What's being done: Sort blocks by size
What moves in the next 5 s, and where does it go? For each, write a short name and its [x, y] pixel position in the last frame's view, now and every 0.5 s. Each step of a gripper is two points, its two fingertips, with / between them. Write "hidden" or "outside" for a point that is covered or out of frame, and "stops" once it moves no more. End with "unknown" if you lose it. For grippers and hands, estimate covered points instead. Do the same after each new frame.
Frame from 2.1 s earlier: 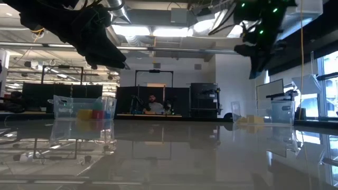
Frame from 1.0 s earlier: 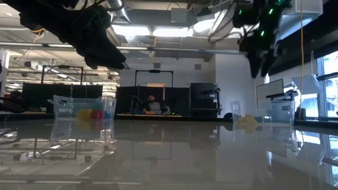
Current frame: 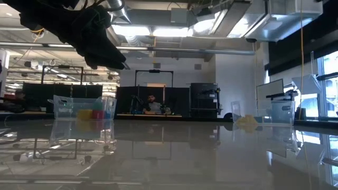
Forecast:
small green block: hidden hidden hidden hidden hidden hidden [295, 67] [260, 81] [254, 96] [255, 115] [256, 119]
robot's right gripper: outside outside outside outside outside outside [277, 71]/[277, 71] [246, 76]/[247, 76] [249, 90]/[254, 89] [272, 75]/[276, 78] outside

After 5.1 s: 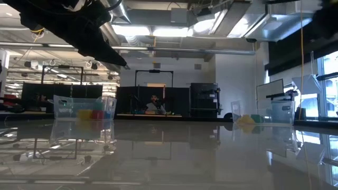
large yellow block: hidden hidden hidden hidden hidden [329, 129] [327, 128] [325, 126] [308, 118] [269, 97] [230, 77]
robot's right gripper: outside outside outside outside outside [320, 78]/[319, 78] outside/[331, 112] outside/[325, 136] [288, 112]/[288, 112] [239, 80]/[243, 79] [223, 81]/[227, 81]

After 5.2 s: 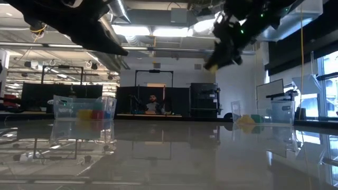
large yellow block: [212, 68] [182, 44] [162, 31] [157, 28] [153, 26] [151, 24] [151, 23] [148, 25] [133, 40] [109, 72] [93, 98]
robot's left gripper: [127, 54]/[125, 53] [135, 41]/[135, 41] [151, 32]/[151, 36] [153, 26]/[153, 30] [155, 16]/[153, 21] [155, 14]/[153, 18] [155, 15]/[154, 20] [155, 15]/[154, 18] [138, 35]/[138, 36] [106, 70]/[109, 72] [92, 83]/[98, 86]
robot's right gripper: [208, 69]/[211, 71] [177, 43]/[178, 48] [155, 26]/[155, 35] [152, 18]/[153, 27] [152, 21]/[154, 31] [144, 14]/[145, 24] [144, 12]/[144, 22] [144, 12]/[145, 24] [159, 5]/[161, 25] [163, 31]/[169, 46] [163, 31]/[169, 46]

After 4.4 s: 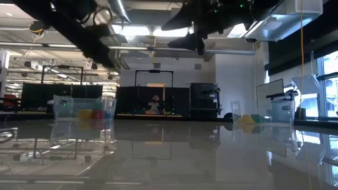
large yellow block: [114, 65] [98, 92] [82, 115] stops
robot's left gripper: [114, 63]/[116, 65] [93, 83]/[99, 85] [106, 72]/[112, 72] [119, 45]/[119, 43] [107, 44]/[107, 44] [101, 46]/[101, 46] [100, 46]/[100, 46] [97, 39]/[97, 39] [94, 49]/[93, 49] [91, 52]/[91, 52] [90, 50]/[90, 50]
robot's right gripper: [162, 29]/[168, 44] [163, 31]/[169, 46] [163, 31]/[169, 47] [177, 35]/[178, 40] [198, 34]/[198, 36] [215, 42]/[215, 42] [217, 39]/[217, 39] [232, 40]/[232, 40] [250, 56]/[250, 56] [261, 55]/[261, 55] [261, 57]/[261, 58]

